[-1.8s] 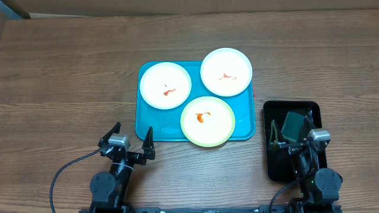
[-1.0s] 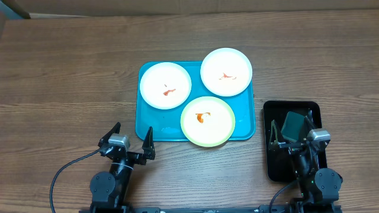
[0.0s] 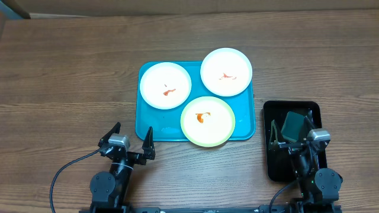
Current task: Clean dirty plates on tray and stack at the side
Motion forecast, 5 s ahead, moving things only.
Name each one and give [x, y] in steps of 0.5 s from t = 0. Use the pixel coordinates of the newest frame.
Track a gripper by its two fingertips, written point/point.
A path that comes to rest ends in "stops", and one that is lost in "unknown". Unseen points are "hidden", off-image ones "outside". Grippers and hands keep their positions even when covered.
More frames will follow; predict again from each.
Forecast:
robot's left gripper: [120, 124]/[150, 128] [120, 124]/[150, 128] [120, 124]/[150, 128] [120, 124]/[150, 128] [120, 124]/[150, 128] [121, 128]/[150, 130] [118, 128]/[148, 129] [137, 127]/[164, 125] [170, 130]/[191, 127] [185, 148]/[200, 140] [192, 149]/[197, 147]
robot's right gripper: [274, 122]/[305, 118] [274, 122]/[305, 118] [274, 122]/[305, 118] [274, 122]/[305, 118] [274, 122]/[305, 118] [273, 124]/[302, 122] [278, 121]/[307, 123] [272, 117]/[300, 122] [277, 116]/[306, 126] stops

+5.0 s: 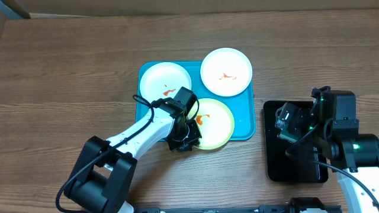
yellow-green plate: [207, 124] [214, 136] [195, 112] stops
robot's left gripper: [192, 149]/[197, 147] [187, 147]/[187, 147] [169, 120]/[169, 120] [167, 118]/[167, 118] stops
robot's right gripper: [278, 114]/[307, 125] [278, 114]/[307, 125] [282, 111]/[312, 123] [294, 115]/[312, 125] [290, 119]/[306, 129] [287, 125]/[303, 133] [286, 127]/[299, 135] [289, 133]/[292, 135] [294, 125]/[294, 125] [285, 134]/[286, 134] [286, 124]/[287, 124]

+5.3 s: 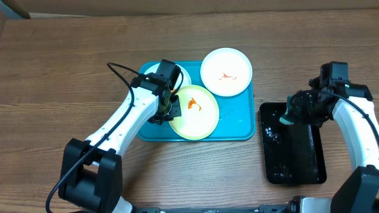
yellow-green plate: [193, 112] [201, 116] [209, 119] [212, 121] [210, 121] stops
green sponge: [290, 111] [258, 113] [226, 114] [211, 115] [225, 111] [240, 102] [245, 98] [234, 102] [223, 106] stops
robot's left gripper: [168, 117]/[168, 117] [175, 116]/[175, 116] [185, 119]/[185, 119] [186, 121]/[186, 121] [184, 122]/[184, 122] stops
robot's right gripper: [290, 115]/[291, 115] [243, 106]/[243, 106] [209, 115]/[210, 115] [215, 120]/[216, 120] [222, 123]/[222, 123] [231, 105]/[232, 105] [241, 103]/[241, 103] [225, 112]/[226, 112] [223, 111]/[223, 111] [214, 117]/[215, 117] [229, 108]/[231, 107]

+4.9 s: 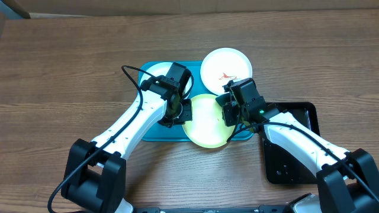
yellow-green plate: [208, 121] [209, 121] [209, 122] [209, 121] [210, 121] [210, 121] [210, 121] [209, 120] [196, 117] [152, 107] [107, 97]
green sponge: [225, 107] [221, 109] [217, 112] [247, 117] [277, 123] [273, 125] [273, 122] [282, 117] [280, 123] stops
black water tray: [293, 143] [293, 143] [293, 143] [293, 143] [293, 143] [290, 138] [290, 134] stops
robot's left gripper: [182, 121]/[182, 121] [182, 121]/[182, 121] [183, 121]/[183, 121] [183, 121]/[183, 121] [183, 121]/[183, 121] [183, 121]/[183, 121] [183, 121]/[183, 121] [183, 121]/[183, 121] [176, 113]/[176, 113] [135, 99]/[135, 99] [81, 109]/[81, 109]
robot's right gripper: [229, 110]/[230, 110] [225, 106]/[226, 106] [220, 116]/[221, 116] [249, 96]/[251, 96] [284, 125]/[286, 126] [270, 135]/[271, 136] [275, 123]/[276, 124] [284, 124]/[285, 124] [282, 128]/[283, 129] stops

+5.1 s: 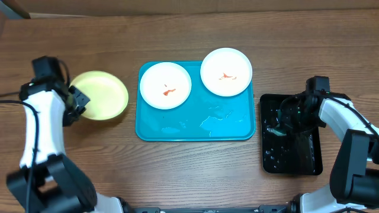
yellow-green plate: [98, 95] [100, 100] [102, 105] stops
white plate with red smear: [165, 86] [165, 86] [165, 86] [165, 87] [165, 89] [165, 92] [164, 96] [163, 98] [163, 98] [166, 98] [169, 97]
robot's left gripper: [80, 114]/[80, 114] [75, 126]/[84, 115] [86, 97]/[97, 85] [132, 81]/[153, 78] [145, 96]/[157, 94] [149, 109]/[159, 106] [159, 121]/[169, 119] [133, 96]/[148, 92] [135, 106]/[149, 103] [142, 107]/[155, 104] [145, 107]/[157, 104]

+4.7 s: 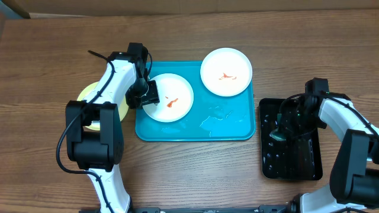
white plate with red smear: [168, 98] [170, 97] [177, 101] [183, 104] [184, 105] [184, 105] [184, 105] [184, 105] [184, 105] [188, 108] [199, 112]
green sponge: [280, 127] [280, 127] [280, 129] [283, 130] [282, 125] [283, 119] [287, 119] [280, 128] [280, 122] [261, 111] [227, 107]
black water tray: [291, 139] [291, 139] [291, 140] [290, 148] [289, 140] [288, 131] [288, 128] [287, 125] stops
robot's left gripper: [143, 108]/[157, 104] [144, 107]/[157, 104] [154, 108]/[154, 108] [160, 111]/[160, 111] [160, 111]/[160, 111] [160, 111]/[160, 111] [160, 111]/[160, 111] [160, 112]/[160, 112] [160, 112]/[160, 112] [162, 112]/[162, 112] [176, 117]/[176, 117]
robot's right gripper: [280, 132]/[284, 134] [280, 132]/[284, 135] [281, 134]/[284, 136] [284, 137]/[284, 137] [281, 140]/[284, 142] [281, 121]/[283, 123] [291, 118]/[292, 118] [278, 139]/[280, 141] [280, 128]/[281, 128] [267, 117]/[268, 117] [221, 110]/[221, 110]

